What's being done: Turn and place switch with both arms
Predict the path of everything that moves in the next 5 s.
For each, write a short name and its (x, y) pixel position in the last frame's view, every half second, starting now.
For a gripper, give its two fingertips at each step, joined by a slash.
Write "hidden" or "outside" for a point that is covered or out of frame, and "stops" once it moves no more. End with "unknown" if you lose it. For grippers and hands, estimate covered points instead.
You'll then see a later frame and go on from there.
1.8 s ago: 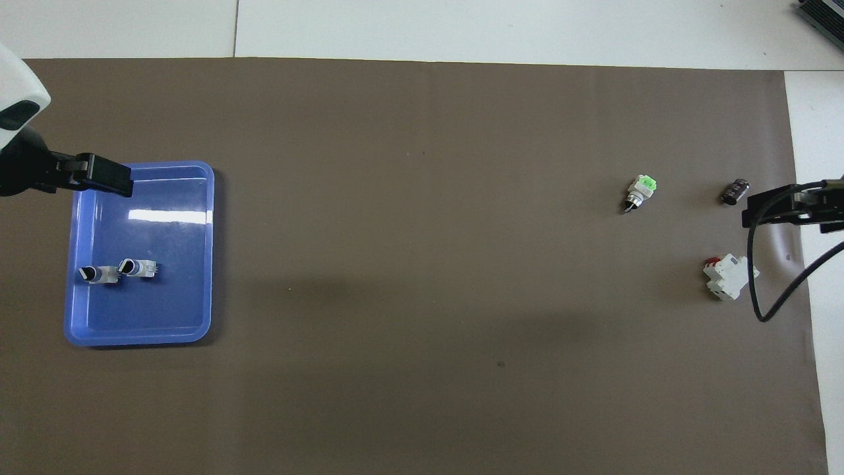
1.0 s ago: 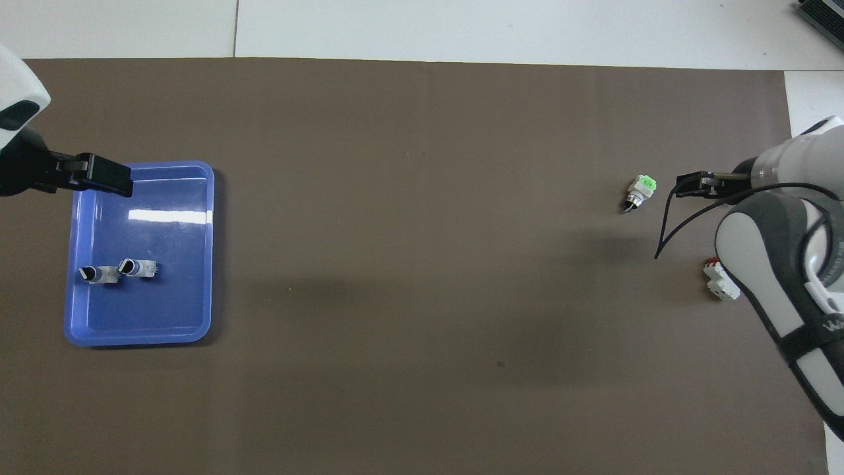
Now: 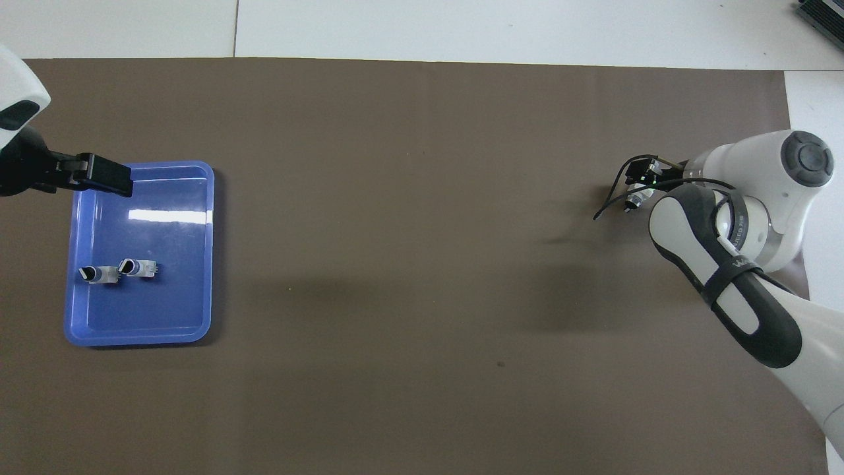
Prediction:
white and green rotary switch: (640, 193) (640, 194) (630, 187) (584, 172) (484, 153) (390, 156) (344, 166) (325, 171) (317, 183) stops
robot's left gripper: (124, 186)/(52, 183) (124, 186)/(52, 183) (124, 186)/(52, 183) (124, 186)/(52, 183) (124, 186)/(52, 183) (124, 186)/(52, 183) (124, 186)/(52, 183) (162, 206)/(94, 201) (209, 160)/(158, 193) (234, 133)/(208, 188) (269, 147)/(259, 192)
robot's right gripper: (665, 200)/(627, 180) (658, 205)/(622, 185) (649, 195)/(632, 186) (592, 180)/(579, 165) (491, 159)/(485, 134) (366, 173)/(362, 146) (344, 182)/(340, 154) (320, 184)/(322, 156) (311, 197)/(310, 168) stops

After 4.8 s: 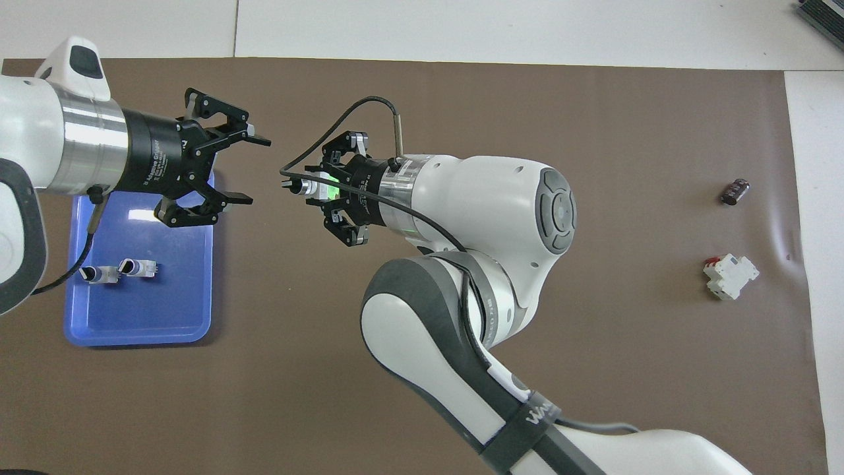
robot's left gripper: (262, 140)/(246, 194) (273, 153)/(267, 196) (283, 156)/(282, 193) (283, 161)/(285, 194) (285, 169)/(287, 189) (290, 178)/(290, 185) (290, 176)/(290, 183) (296, 169)/(294, 176) (299, 169)/(295, 174) (302, 178)/(297, 180) (300, 193)/(295, 193)

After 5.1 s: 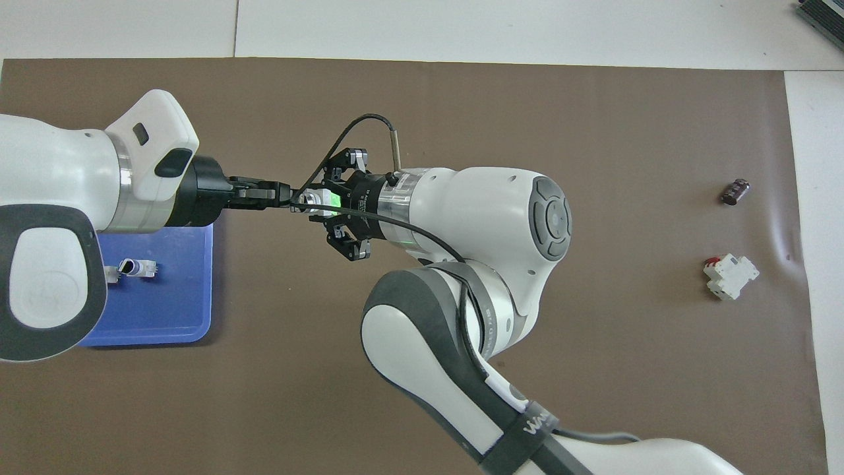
white and green rotary switch: (316, 201) (318, 202) (327, 215) (299, 209) (231, 204) (187, 217) (149, 232) (165, 243) (172, 256) stops
robot's left gripper: (300, 196)/(295, 196) (299, 197)/(294, 196) (314, 212)/(309, 212) (289, 205)/(284, 205) (207, 197)/(202, 197) (145, 207)/(140, 207) (129, 224)/(123, 224) (147, 235)/(142, 235) (154, 252)/(149, 252) (161, 241)/(130, 243) (150, 209)/(117, 210)
robot's right gripper: (313, 215)/(312, 187) (313, 215)/(311, 187) (321, 228)/(318, 167) (330, 222)/(326, 159) (395, 210)/(380, 148) (566, 193)/(521, 160) (689, 187)/(629, 173) (817, 202)/(746, 191) (821, 213)/(746, 204) (812, 223)/(737, 215) (825, 233)/(751, 223)

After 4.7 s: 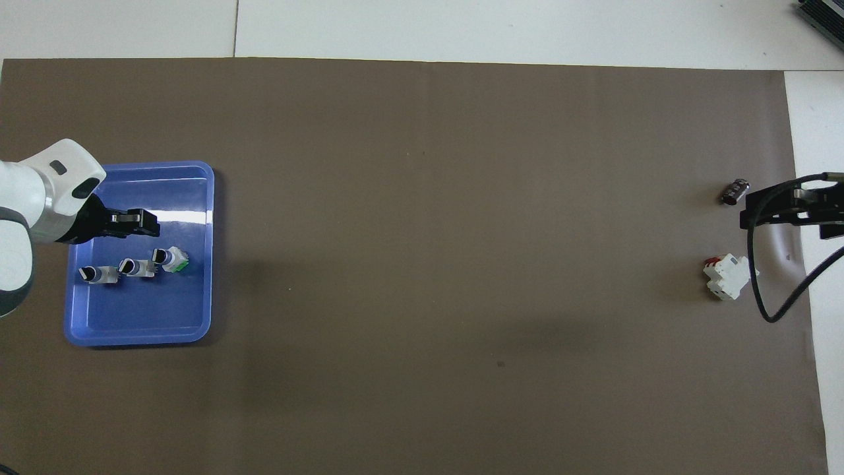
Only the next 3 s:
robot's left gripper: (154, 229)/(123, 231) (156, 202)/(120, 200) (157, 199)/(115, 194) (142, 190)/(91, 186) (129, 189)/(57, 185) (123, 193)/(51, 191) (121, 193)/(48, 191)

